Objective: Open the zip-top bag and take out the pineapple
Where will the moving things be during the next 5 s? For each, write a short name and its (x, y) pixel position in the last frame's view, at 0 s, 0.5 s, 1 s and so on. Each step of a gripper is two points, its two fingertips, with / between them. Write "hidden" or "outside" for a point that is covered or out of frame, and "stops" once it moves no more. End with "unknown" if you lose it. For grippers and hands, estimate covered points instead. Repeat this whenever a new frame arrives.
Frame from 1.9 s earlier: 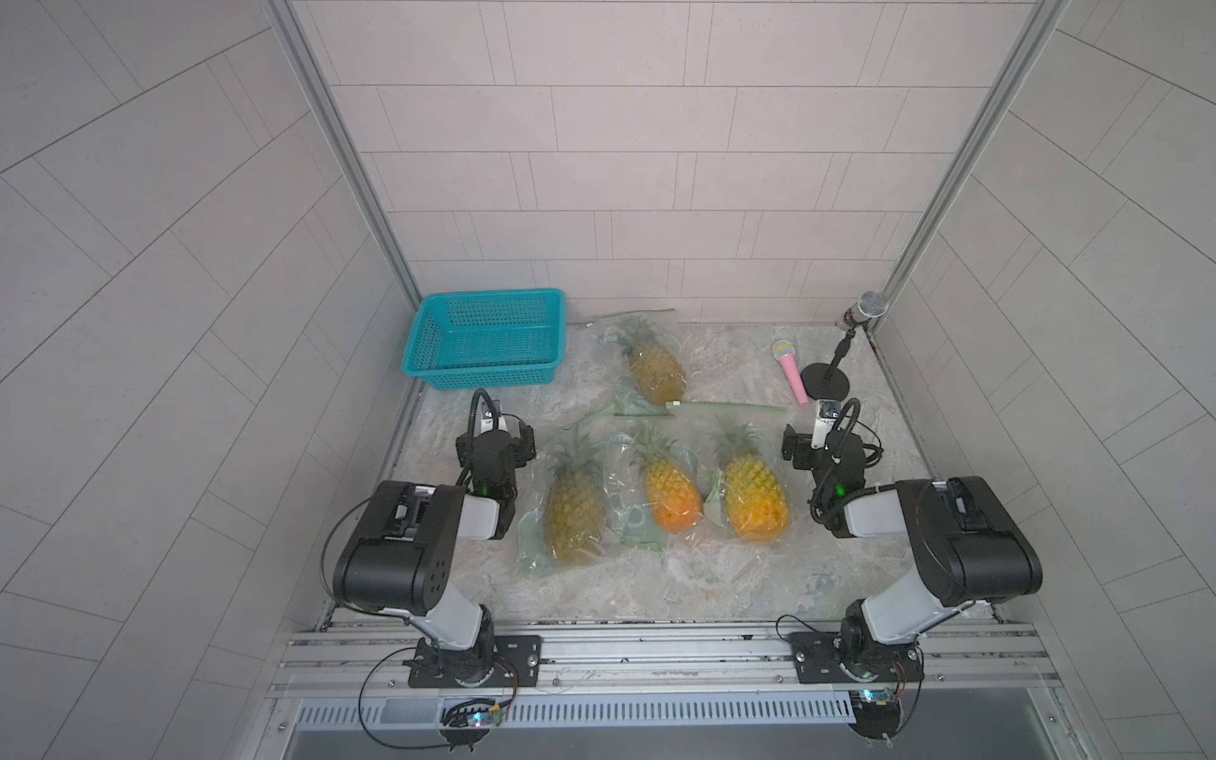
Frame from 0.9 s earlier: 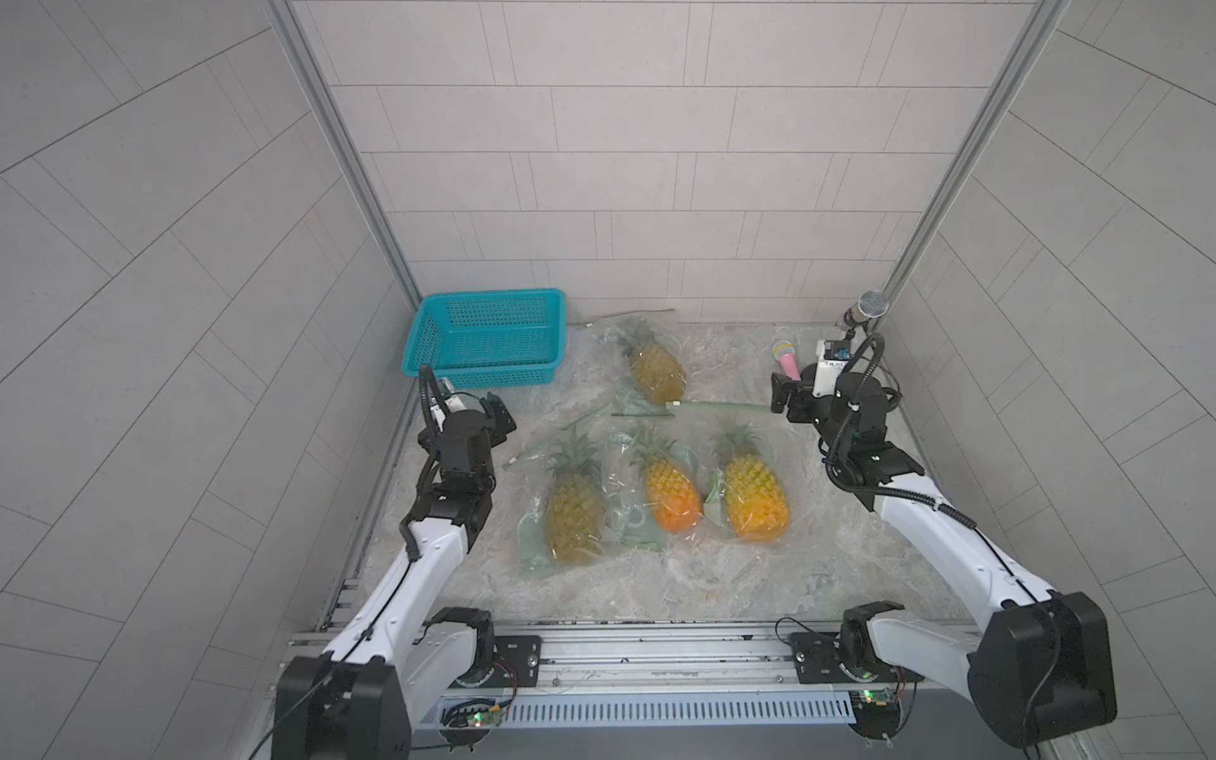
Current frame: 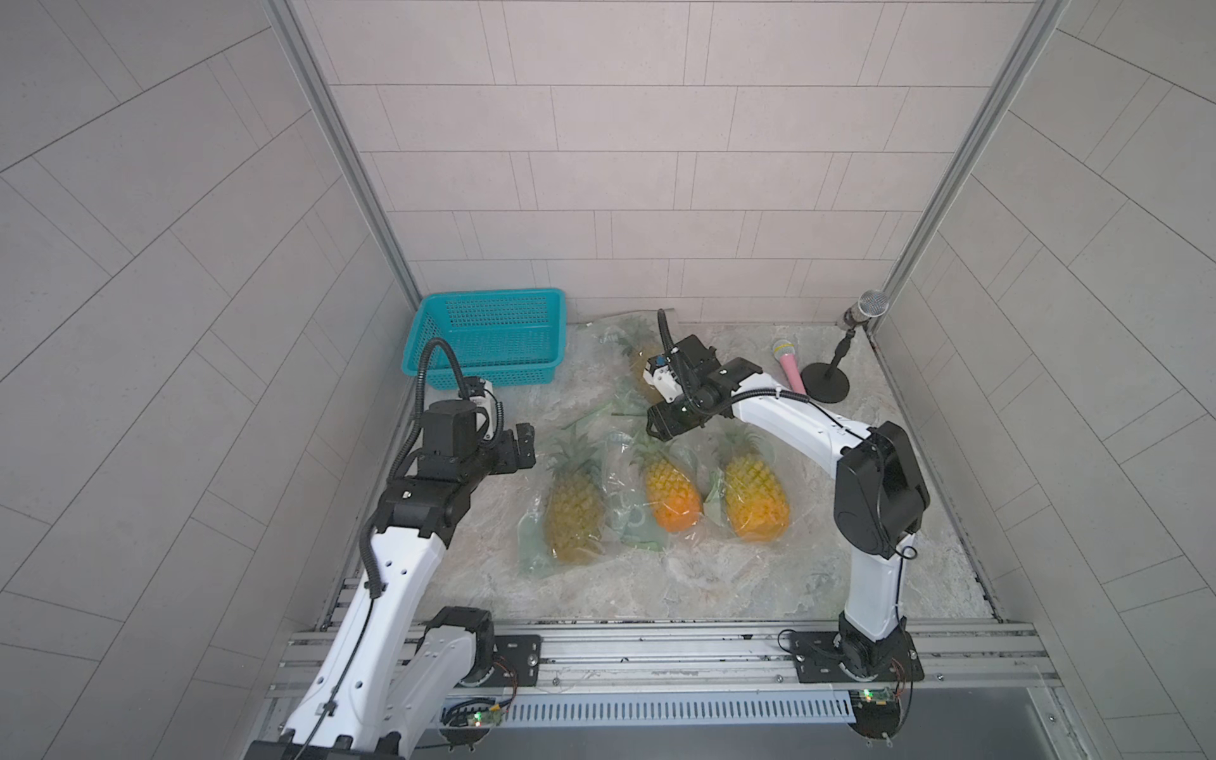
yellow-orange pineapple: (667, 484) (670, 486) (668, 486) (667, 483) (671, 472) (673, 469) (673, 469) (673, 469) (673, 469) (676, 456) (679, 466)
clear zip-top bag with green seal: (665, 479) (665, 477) (660, 474) (659, 469) (664, 458) (665, 456) (665, 456) (665, 456) (665, 456) (671, 439) (676, 445)
left gripper: (528, 427)/(532, 456) (530, 429)/(534, 456) (542, 429)/(545, 456) (579, 417)/(582, 430) (598, 404)/(600, 412) (604, 399)/(605, 407) (608, 397)/(608, 404) (610, 397)/(610, 403) (610, 399)/(610, 403) (616, 384)/(616, 388) (628, 383)/(628, 386)
right gripper: (650, 429)/(663, 439) (649, 432)/(656, 437) (665, 421)/(668, 425) (676, 412)/(678, 416) (678, 407)/(680, 411) (678, 407)/(680, 410) (677, 407)/(679, 410) (676, 407)/(678, 410) (676, 407)/(678, 410) (684, 403)/(684, 407) (686, 403)/(703, 390)

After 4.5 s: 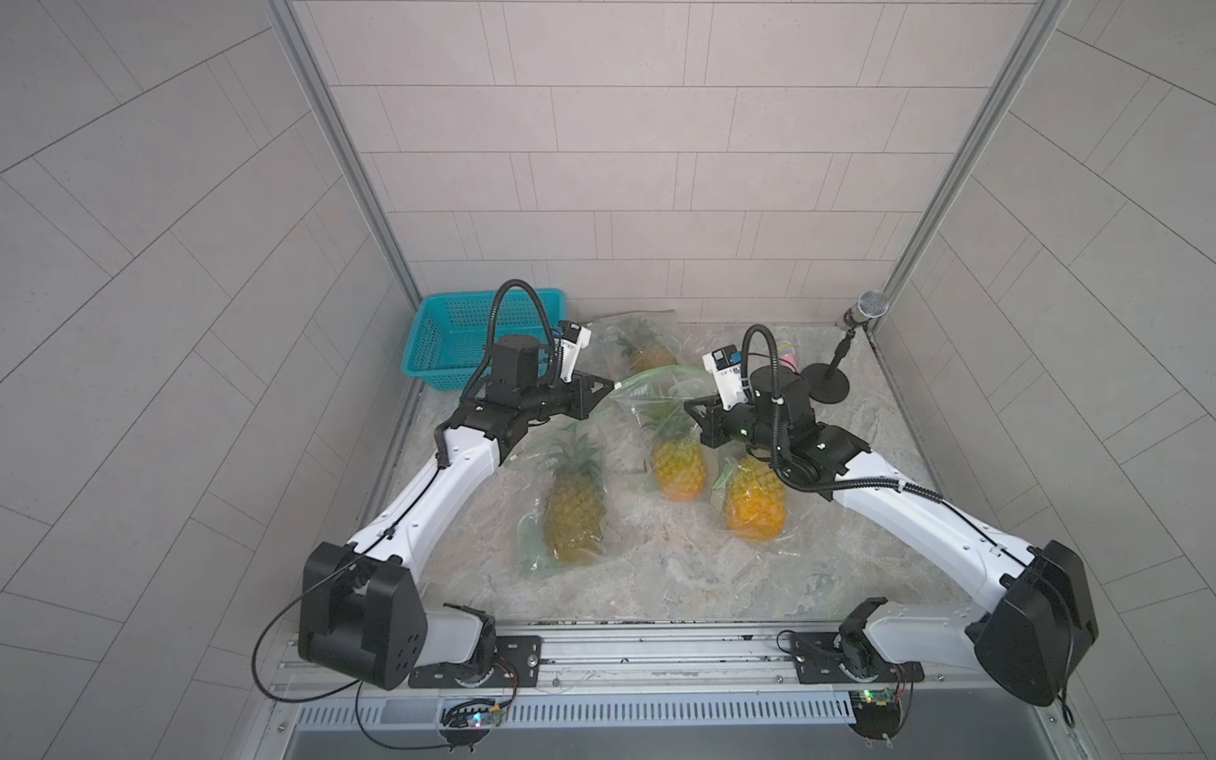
left gripper: (616, 384)/(616, 388) (628, 383)/(628, 386) (638, 386)/(638, 390) (640, 391)/(640, 394) (640, 391)/(640, 395) (639, 391)/(639, 395) (632, 395)/(635, 403) (635, 399)/(636, 405) (639, 401)/(639, 405) (643, 404)/(643, 408) (647, 408)/(647, 414)
right gripper: (684, 403)/(684, 407) (686, 403)/(703, 390) (683, 405)/(704, 379) (674, 407)/(692, 375) (668, 404)/(681, 380) (662, 400)/(666, 391) (666, 402)/(666, 398) (666, 404)/(666, 400) (665, 406)/(665, 402) (662, 409)/(662, 405) (656, 414)/(657, 408)

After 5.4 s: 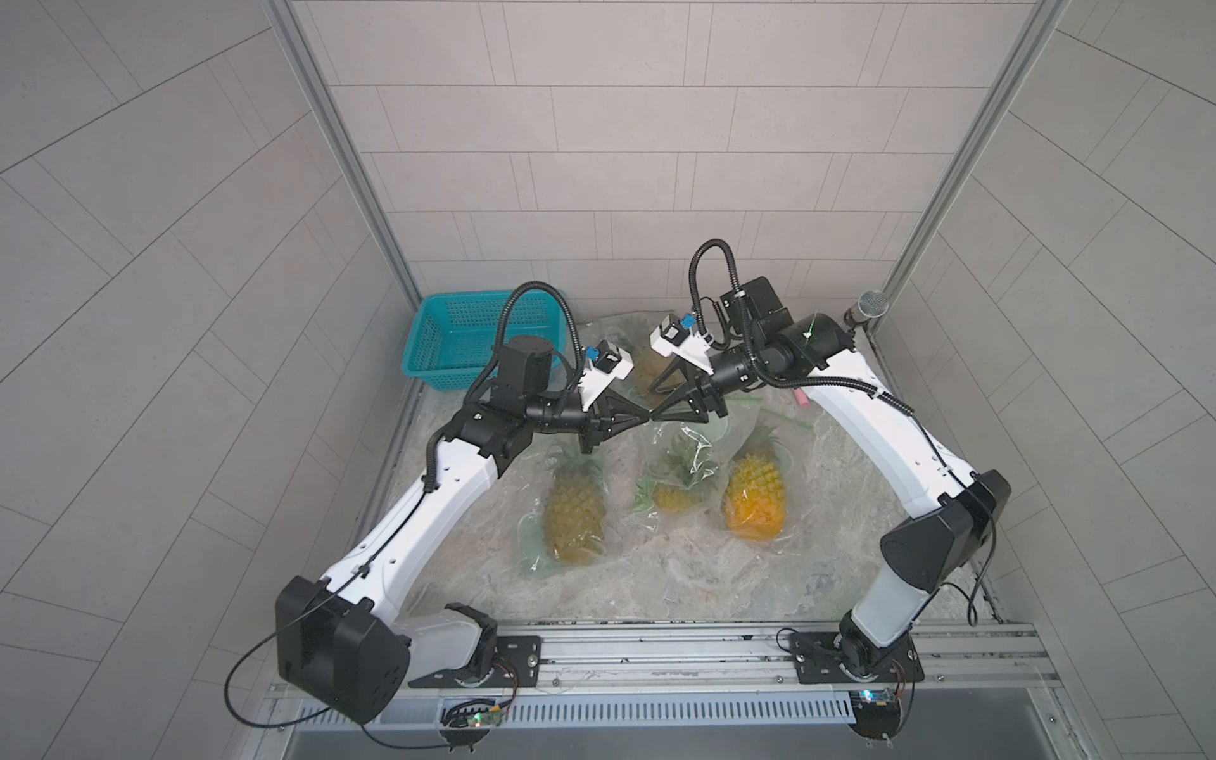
clear zip-top bag with green seal: (686, 458) (682, 459) (678, 460) (676, 458) (673, 456) (667, 448) (663, 446) (663, 445) (662, 443) (667, 443) (674, 445)
left gripper: (650, 412)/(650, 418) (649, 410)/(649, 415) (648, 408)/(648, 412) (641, 404)/(641, 408) (629, 399)/(629, 403) (619, 393)/(619, 397) (610, 391)/(610, 395) (604, 389)/(604, 393) (600, 388)/(600, 392) (608, 390)/(608, 394) (631, 405)/(631, 409)
right gripper: (652, 418)/(654, 410) (650, 419)/(652, 412) (648, 420)/(650, 414) (657, 414)/(658, 410) (671, 410)/(671, 407) (693, 410)/(693, 407) (711, 410)/(712, 407) (723, 414)/(724, 410) (733, 416)/(734, 412) (741, 422)/(741, 418) (737, 428)/(738, 423)

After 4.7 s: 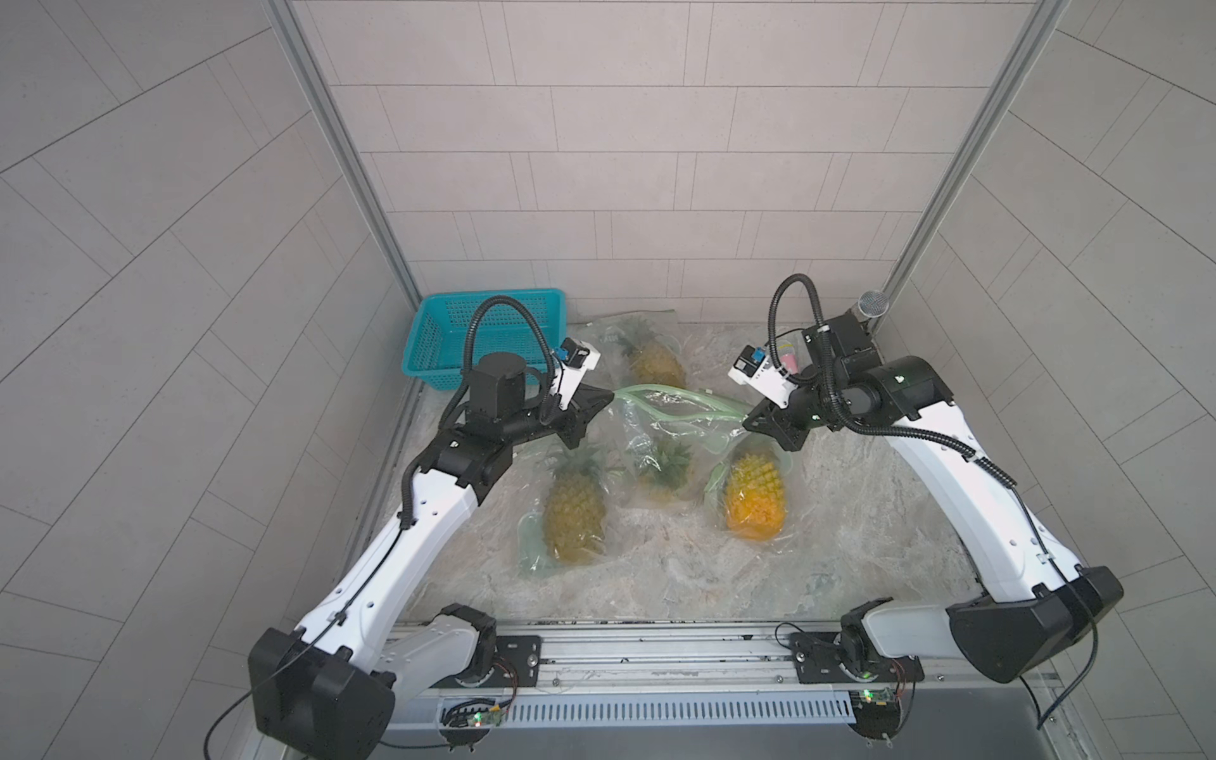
yellow-orange pineapple: (663, 464) (671, 460) (667, 464) (665, 465) (668, 464) (669, 464) (671, 462) (680, 454) (684, 409) (684, 388) (680, 388)
clear zip-top bag with green seal: (671, 443) (676, 446) (672, 449) (669, 452) (670, 454) (671, 454) (673, 452) (690, 446) (683, 404) (680, 385) (676, 385)
left gripper: (614, 391)/(614, 395) (642, 414)/(642, 418) (641, 414)/(641, 418) (638, 414)/(638, 418) (637, 416)/(637, 419) (636, 416)/(636, 420) (635, 414)/(635, 418) (602, 382)/(629, 403) (602, 374)/(606, 395) (611, 376)/(606, 396) (613, 386)/(611, 397)
right gripper: (743, 426)/(743, 422) (733, 429)/(735, 424) (709, 421)/(716, 405) (676, 426)/(688, 407) (671, 434)/(681, 417) (665, 437)/(676, 426) (669, 435)/(675, 427) (692, 426)/(695, 418) (717, 381)/(718, 372) (727, 358)/(727, 349) (724, 358)/(724, 348)

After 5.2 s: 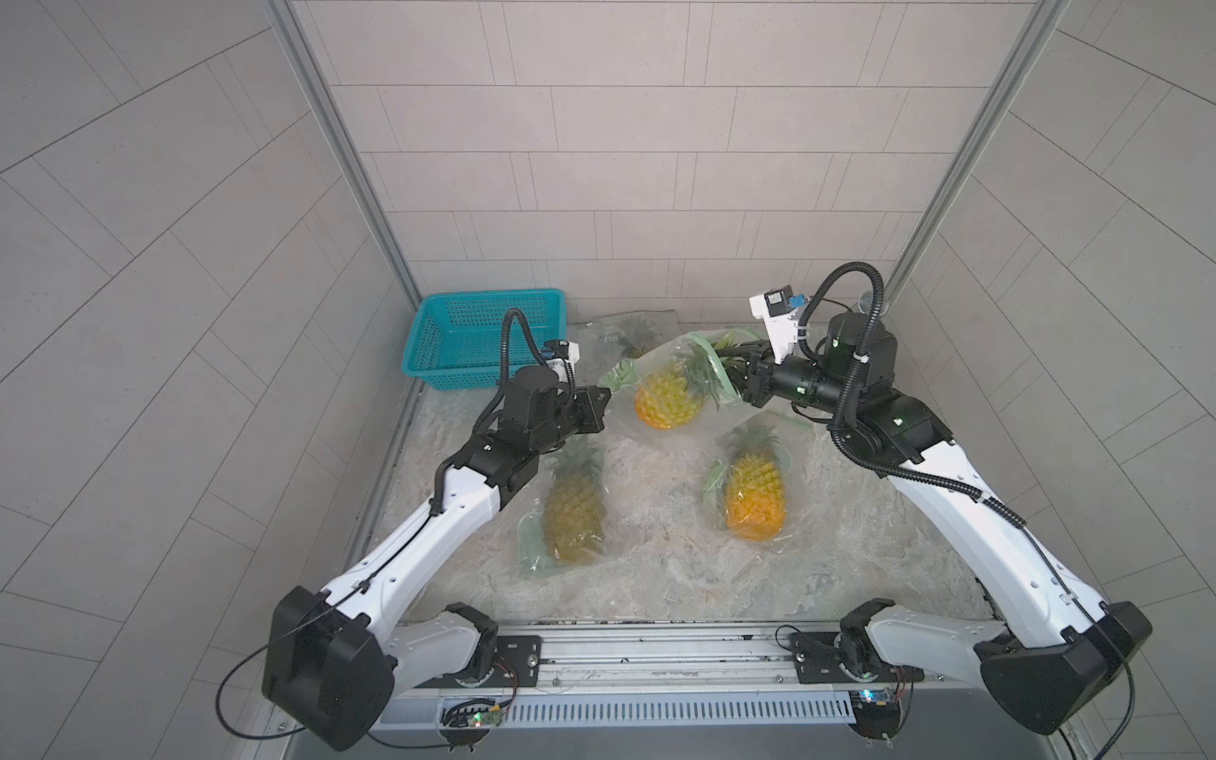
yellow-orange pineapple: (678, 389) (684, 388) (690, 385) (696, 386) (698, 381) (697, 378) (702, 379) (707, 381) (712, 382) stops
clear zip-top bag with green seal: (673, 386) (650, 389) (635, 394) (624, 395) (612, 391) (607, 391) (604, 392) stops
left gripper: (610, 389)/(610, 395) (580, 388)/(581, 391) (565, 380)/(567, 383) (551, 375)/(553, 379) (538, 373)/(540, 377) (534, 374)/(536, 378) (533, 375)/(535, 379) stops
right gripper: (722, 359)/(722, 350) (728, 363)/(728, 353) (735, 361)/(735, 353) (741, 366)/(741, 357) (747, 364)/(747, 354) (750, 359)/(750, 351) (756, 361)/(756, 353) (763, 364)/(763, 355) (769, 367)/(769, 357) (774, 367)/(775, 357) (780, 367)/(782, 357)

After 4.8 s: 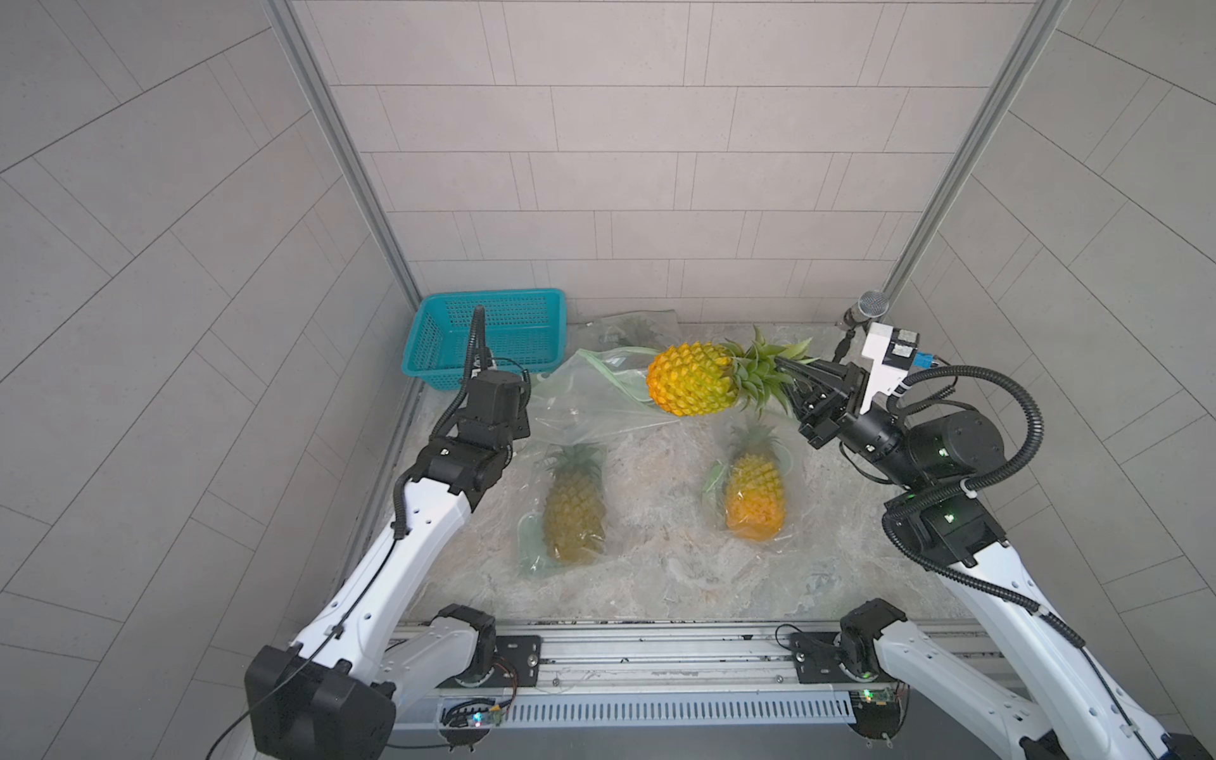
yellow-orange pineapple: (716, 376) (728, 375) (737, 380) (726, 389) (712, 395) (694, 404) (673, 415) (648, 436) (637, 452) (623, 443) (606, 419)
clear zip-top bag with green seal: (597, 395) (587, 405) (560, 428) (524, 425) (496, 423) (463, 420) (427, 418) stops
left gripper: (526, 380)/(528, 384) (517, 381)/(519, 385) (489, 388)/(492, 392) (443, 395)/(447, 398) (409, 407)/(414, 410) (433, 406)/(450, 410) (497, 395)/(533, 402) (581, 408)/(614, 439) (608, 403)/(637, 439) (612, 392)/(634, 422) (599, 376)/(614, 395)
right gripper: (777, 367)/(779, 357) (785, 364)/(787, 355) (783, 362)/(785, 354) (761, 366)/(762, 357) (743, 364)/(743, 354) (717, 366)/(716, 357) (686, 372)/(684, 364) (653, 388)/(651, 382) (641, 400)/(639, 393) (646, 398)/(652, 386) (663, 387)/(680, 368)

